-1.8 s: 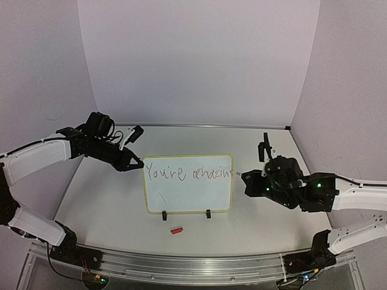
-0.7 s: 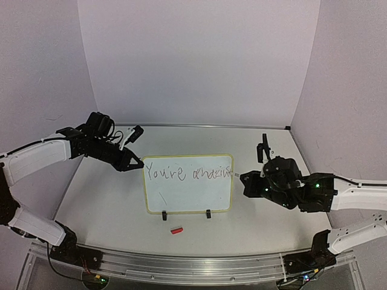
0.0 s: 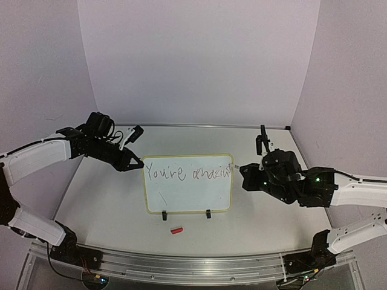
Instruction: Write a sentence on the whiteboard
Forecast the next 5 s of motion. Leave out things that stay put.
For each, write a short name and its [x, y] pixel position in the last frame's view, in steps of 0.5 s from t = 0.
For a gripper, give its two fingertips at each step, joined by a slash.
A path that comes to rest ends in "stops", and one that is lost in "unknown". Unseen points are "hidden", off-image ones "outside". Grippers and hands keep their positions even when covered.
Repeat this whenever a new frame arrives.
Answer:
white marker pen: [243, 169] [243, 173] [244, 179] [243, 182] [239, 181] [229, 184] [195, 196] [169, 204] [167, 200] [166, 197] [166, 197]
right gripper: [239, 170]/[241, 167] [239, 174]/[241, 171] [241, 180]/[242, 177] [240, 183]/[240, 180] [236, 182]/[237, 179] [227, 185]/[228, 182] [193, 198]/[194, 194] [167, 205]/[167, 202] [163, 201]/[164, 198] [163, 198]/[164, 195] [163, 198]/[164, 195]

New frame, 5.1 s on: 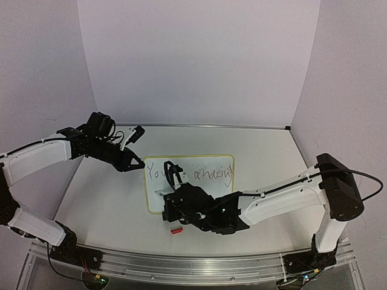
white marker pen: [166, 197] [172, 196] [171, 193] [170, 194] [170, 202] [173, 197] [175, 194] [176, 197] [174, 199] [176, 200] [178, 197]
right gripper: [163, 198]/[164, 195] [168, 197]/[170, 194] [168, 194]/[169, 191] [167, 195]/[169, 192] [167, 202]/[168, 199] [169, 198]/[171, 195] [172, 195]/[173, 192] [173, 198]/[174, 195] [171, 200]/[173, 197] [173, 201]/[174, 198] [175, 198]/[176, 195]

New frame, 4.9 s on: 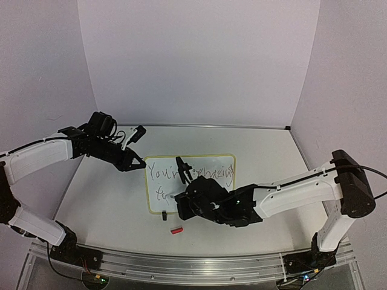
white marker pen: [177, 198] [180, 195] [183, 194] [182, 195] [180, 197] [183, 193] [184, 191] [184, 193] stops
right gripper: [174, 199]/[175, 196] [177, 197]/[178, 194] [180, 195]/[181, 192] [180, 197]/[180, 194] [177, 198]/[178, 195] [180, 194]/[180, 191] [181, 191]/[182, 188] [182, 194]/[182, 191] stops

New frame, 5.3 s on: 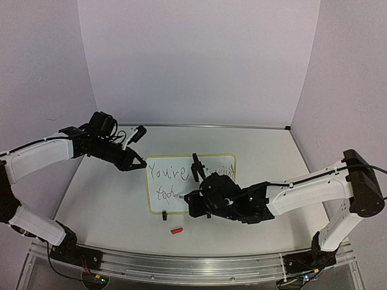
white marker pen: [186, 198] [187, 200] [193, 194] [192, 194] [188, 197] [191, 194] [193, 192] [193, 194] [194, 197] [198, 195] [197, 196]
right gripper: [184, 199]/[184, 196] [185, 201]/[185, 198] [190, 195]/[191, 192] [189, 195]/[190, 192] [185, 197]/[186, 194] [188, 195]/[189, 192] [190, 193]/[191, 190] [190, 195]/[191, 192] [191, 198]/[192, 195] [196, 195]/[196, 192] [195, 196]/[195, 193]

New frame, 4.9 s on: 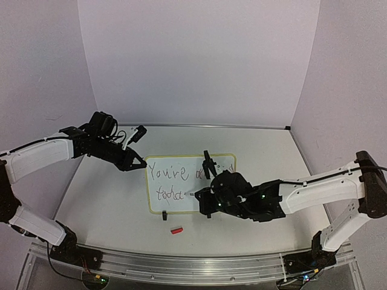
white marker pen: [197, 195] [197, 197] [199, 195] [201, 192] [197, 196] [194, 201] [200, 195] [203, 195] [204, 194] [211, 188] [217, 185]
right gripper: [195, 196]/[195, 193] [195, 197]/[196, 194] [197, 196]/[198, 193] [198, 193]/[199, 190] [194, 197]/[195, 194] [191, 202]/[191, 199] [197, 196]/[198, 193] [200, 196]/[201, 193] [202, 195]/[202, 192] [209, 190]/[210, 187] [216, 187]/[216, 183]

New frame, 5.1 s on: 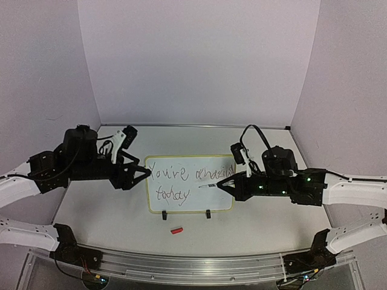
white marker pen: [218, 185] [225, 191] [225, 192] [225, 192] [226, 192] [225, 194] [219, 204] [212, 213] [210, 212] stops
red marker cap: [177, 230] [177, 230] [177, 230] [177, 230] [177, 231] [178, 230] [178, 228] [182, 227] stops
left gripper: [151, 173]/[140, 160] [176, 221]/[168, 206] [177, 235]/[170, 223] [177, 236]/[173, 227] [178, 234]/[175, 229] [178, 232]/[176, 229] [177, 230]/[175, 227] [181, 229]/[179, 226] stops
right gripper: [216, 186]/[217, 183] [225, 192]/[225, 189] [225, 193]/[225, 190] [225, 193]/[225, 190] [226, 193]/[226, 190] [226, 196]/[226, 193] [220, 205]/[220, 202] [213, 214]/[212, 211] stops

